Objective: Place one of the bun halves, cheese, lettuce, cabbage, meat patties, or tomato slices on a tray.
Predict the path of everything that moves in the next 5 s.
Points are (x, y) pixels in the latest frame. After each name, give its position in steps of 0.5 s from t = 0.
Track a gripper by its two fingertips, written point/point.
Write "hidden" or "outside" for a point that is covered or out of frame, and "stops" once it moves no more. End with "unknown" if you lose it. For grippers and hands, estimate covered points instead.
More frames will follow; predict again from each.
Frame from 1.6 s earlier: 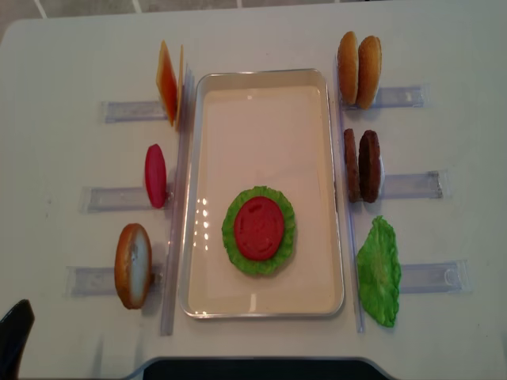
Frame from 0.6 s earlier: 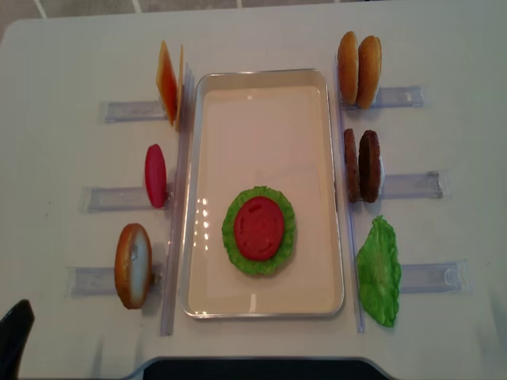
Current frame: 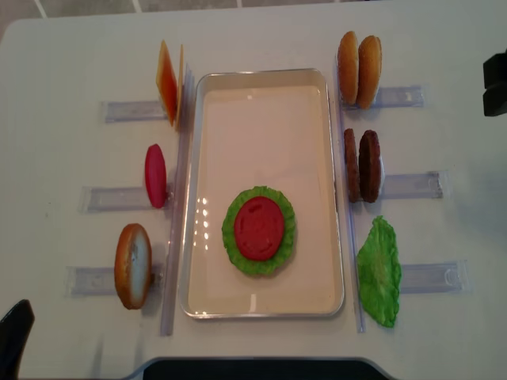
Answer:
brown meat patty: (352, 165) (352, 165) (352, 165) (352, 165) (352, 165) (352, 165) (352, 165) (352, 165) (354, 165) (357, 168) (353, 146)
right gripper: (486, 113)/(505, 119) (463, 113)/(493, 118) (439, 112)/(480, 118) (391, 123)/(432, 125) (343, 132)/(385, 131) (335, 143)/(376, 139) (331, 154)/(369, 151) (328, 163)/(366, 160) (344, 162)/(365, 160) (353, 162)/(366, 160) (350, 138)/(364, 136)

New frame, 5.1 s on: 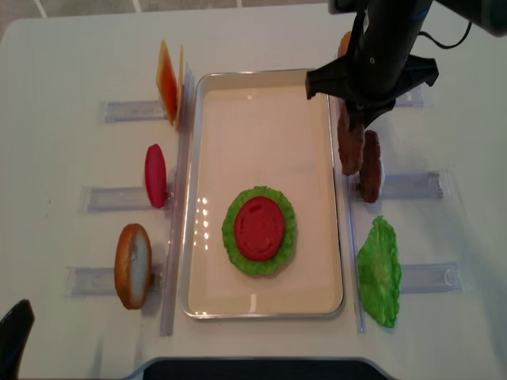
brown meat patty: (351, 138) (315, 153) (278, 168) (263, 200) (260, 201) (258, 213) (257, 215) (256, 220) (257, 218) (258, 218) (261, 221)
right gripper: (349, 129)/(363, 127) (315, 143)/(327, 144) (281, 157)/(292, 160) (269, 193)/(278, 196) (265, 193)/(273, 197) (263, 203)/(270, 208) (263, 205)/(270, 210) (261, 209)/(268, 214) (261, 207)/(270, 213) (259, 205)/(277, 215) (263, 202)/(288, 213)

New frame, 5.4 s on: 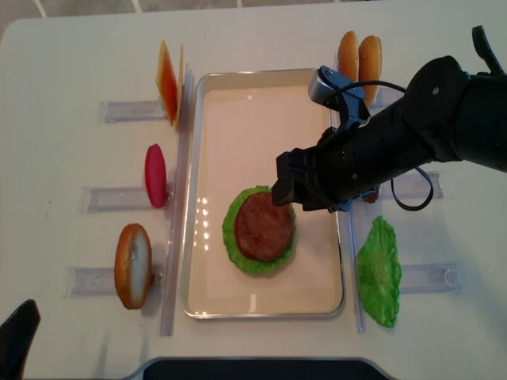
right gripper: (273, 196)/(303, 205) (284, 163)/(315, 172) (325, 134)/(358, 139) (374, 141)/(414, 137) (459, 123)/(502, 123) (497, 121)/(505, 123) outside outside outside outside outside

